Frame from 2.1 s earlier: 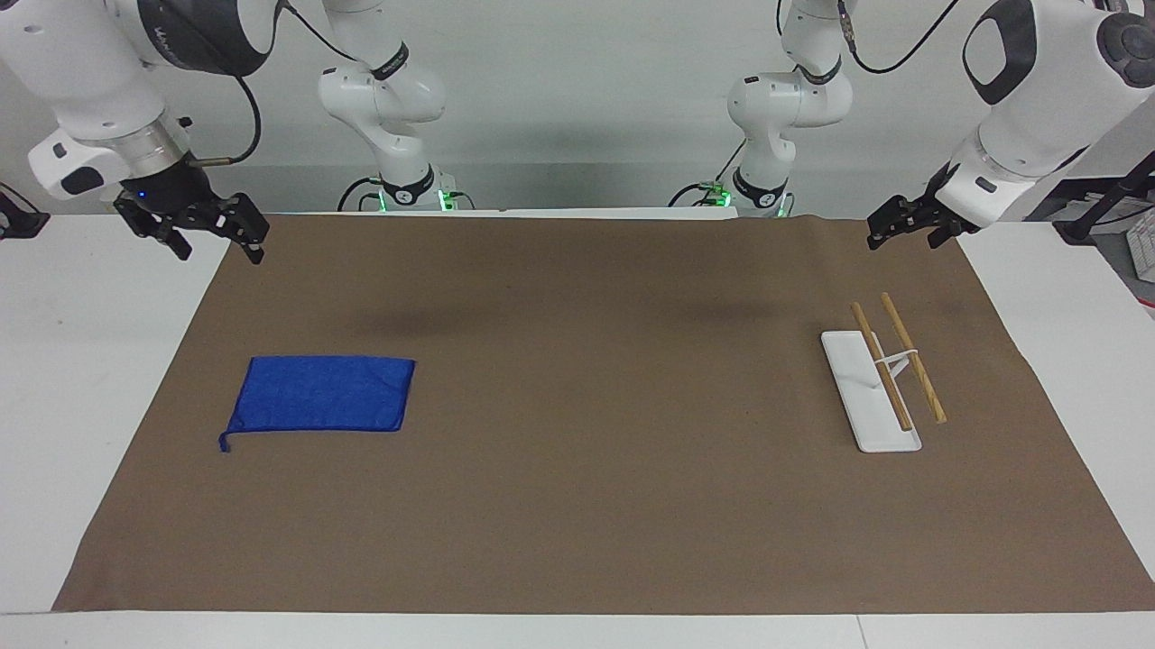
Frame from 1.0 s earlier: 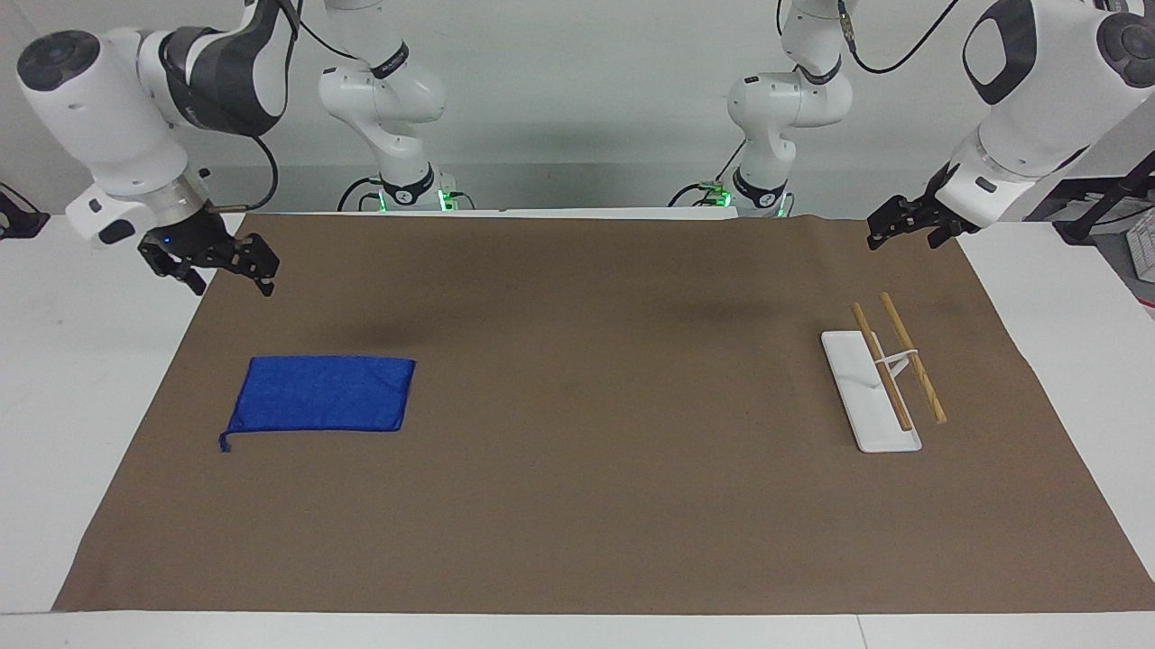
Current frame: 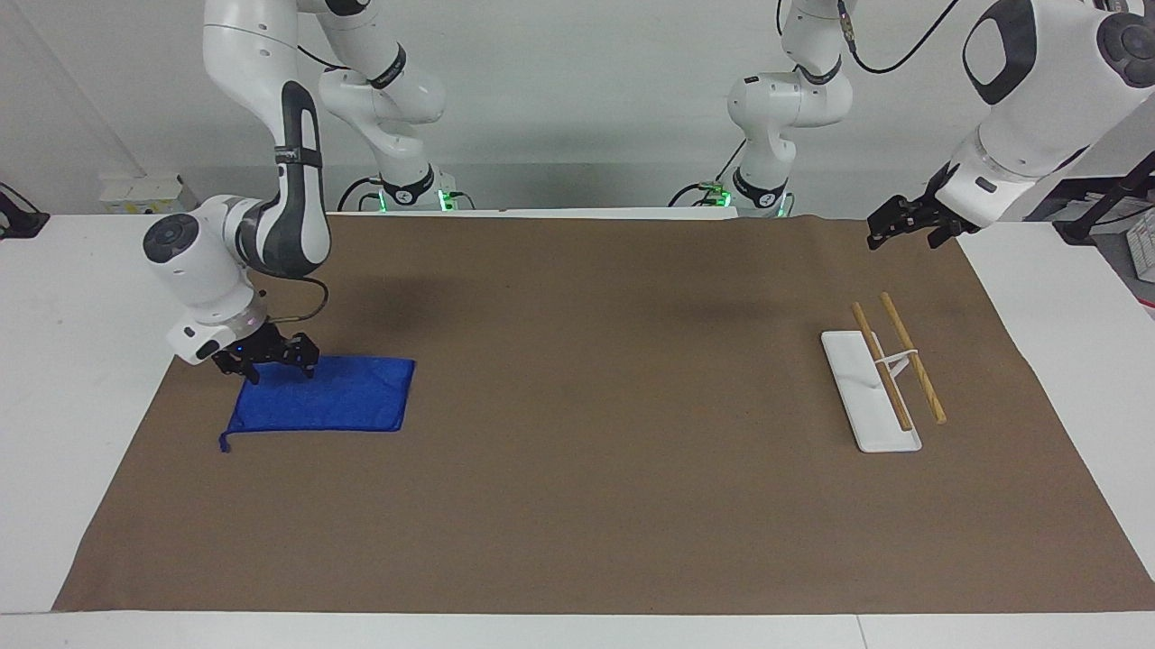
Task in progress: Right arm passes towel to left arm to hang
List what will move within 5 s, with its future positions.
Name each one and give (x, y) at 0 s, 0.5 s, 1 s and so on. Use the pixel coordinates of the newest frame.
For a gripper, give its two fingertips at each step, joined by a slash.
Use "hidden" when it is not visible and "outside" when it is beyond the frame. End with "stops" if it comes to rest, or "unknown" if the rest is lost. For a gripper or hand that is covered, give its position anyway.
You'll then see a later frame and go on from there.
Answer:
blue towel: (323, 393) (323, 393) (323, 393) (322, 392) (354, 384) (451, 361) (599, 327) (715, 287) (758, 271) stops
robot's left gripper: (875, 244)/(931, 241) (875, 244)/(931, 241) (875, 244)/(931, 241) (876, 248)/(933, 245) (870, 249)/(927, 248) (840, 248)/(883, 250) (819, 286)/(837, 269) (806, 301)/(798, 265) (796, 290)/(783, 250) (788, 297)/(781, 276) (786, 294)/(785, 293)
robot's right gripper: (259, 380)/(309, 375) (264, 393)/(312, 388) (270, 394)/(312, 389) (288, 394)/(292, 394) (325, 379)/(329, 380) (446, 341)/(449, 343) (593, 307)/(595, 309) (709, 267)/(710, 269) (748, 254)/(750, 256) stops

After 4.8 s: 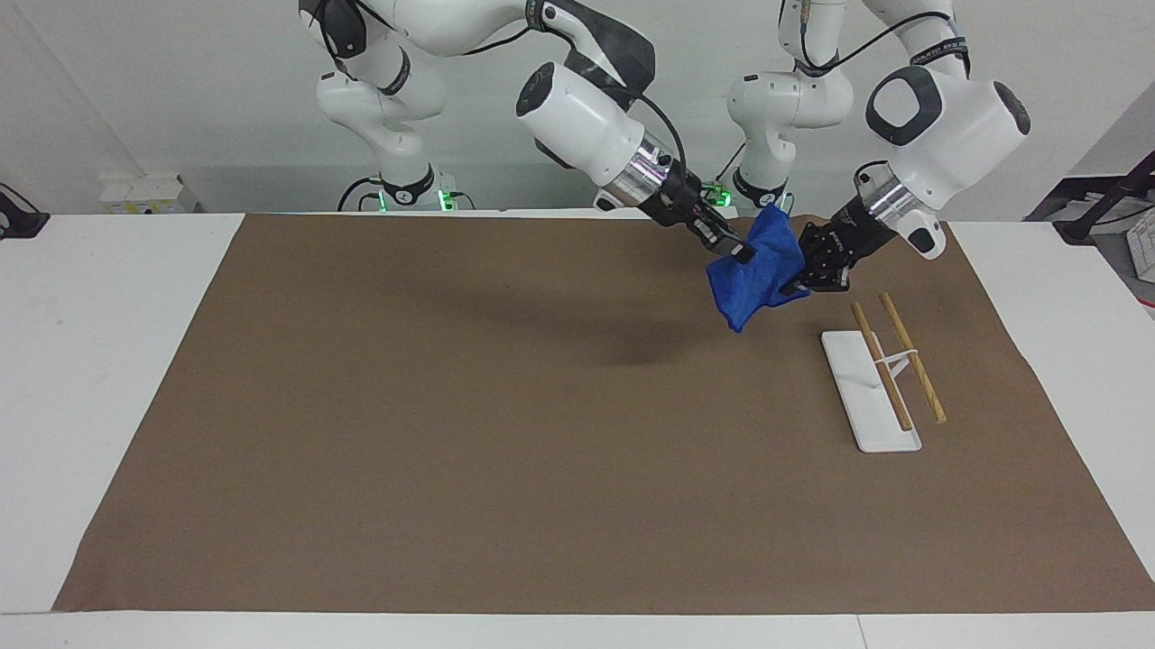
blue towel: (756, 272) (760, 273) (751, 307) (769, 330) (829, 349) (879, 367) (902, 379) (922, 387) (921, 386) (910, 384) (910, 380)
robot's left gripper: (786, 295)/(783, 289) (789, 296)/(789, 295) (794, 301)/(794, 300) (816, 306)/(815, 305) (869, 332)/(870, 332) (910, 352)/(911, 352) (958, 375)/(959, 375) (1005, 381)/(1007, 381) (995, 369)/(997, 370) (969, 356)/(975, 359) (965, 347)/(980, 353)
robot's right gripper: (749, 255)/(750, 257) (749, 255)/(750, 257) (742, 253)/(750, 266) (691, 281)/(724, 295) (521, 362)/(569, 359) (308, 361)/(358, 353) (233, 312)/(292, 311) (230, 287)/(290, 290) stops

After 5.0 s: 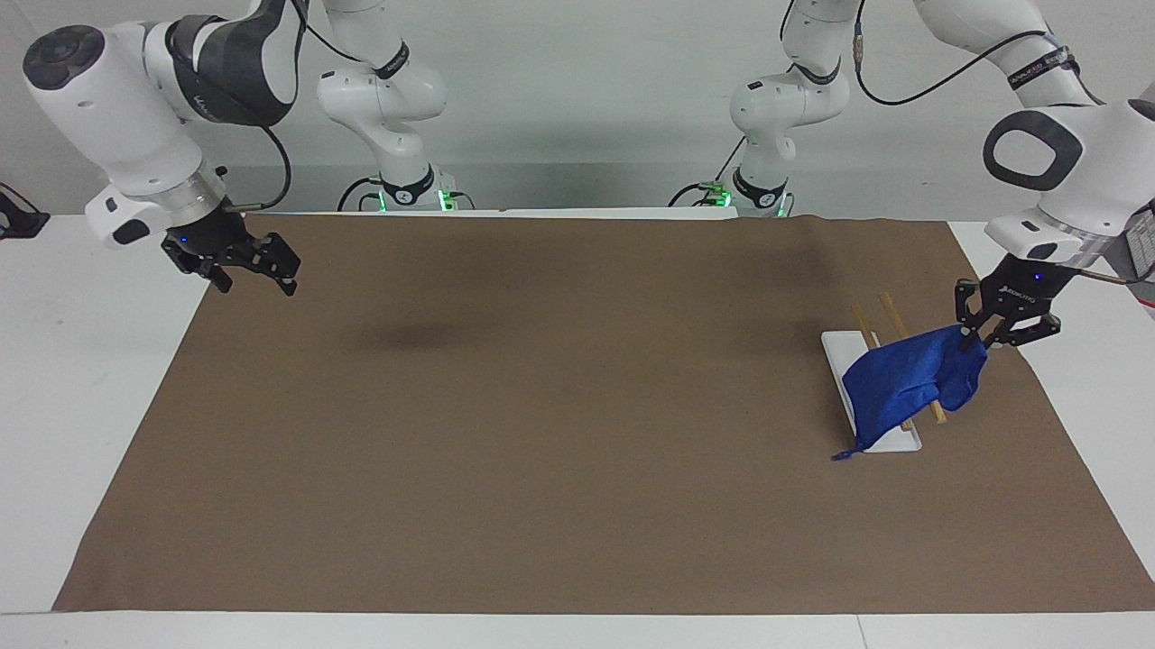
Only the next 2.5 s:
robot's left gripper: (965, 347)/(980, 353) (975, 344)/(994, 352) (976, 324)/(1042, 347) (954, 307)/(1012, 312) (902, 261)/(957, 256) (888, 246)/(943, 242)

